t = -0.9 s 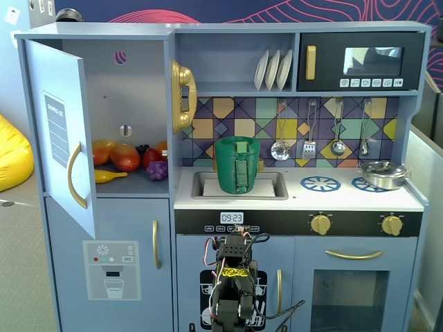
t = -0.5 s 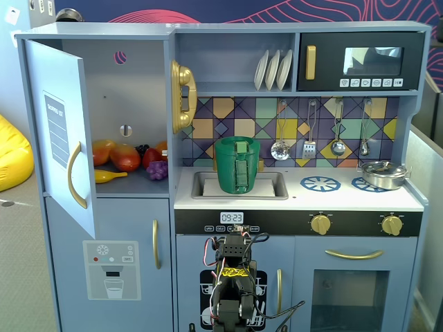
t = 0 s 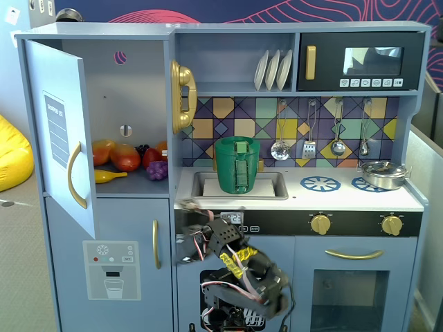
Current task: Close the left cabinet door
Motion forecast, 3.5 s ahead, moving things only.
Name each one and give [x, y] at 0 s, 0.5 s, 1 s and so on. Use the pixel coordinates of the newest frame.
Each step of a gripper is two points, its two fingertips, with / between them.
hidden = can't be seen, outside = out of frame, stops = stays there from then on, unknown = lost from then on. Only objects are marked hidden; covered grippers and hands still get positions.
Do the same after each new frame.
blue cabinet door with shopping list: [61, 134] [61, 134] [61, 134] [72, 129] [90, 120] [98, 116] stops
black robot gripper: [174, 261]/[176, 250] [83, 262]/[84, 251] [40, 245]/[42, 234] [58, 222]/[63, 212] [109, 198]/[115, 190] [171, 223]/[175, 214] [221, 262]/[222, 253] [233, 268]/[233, 259]

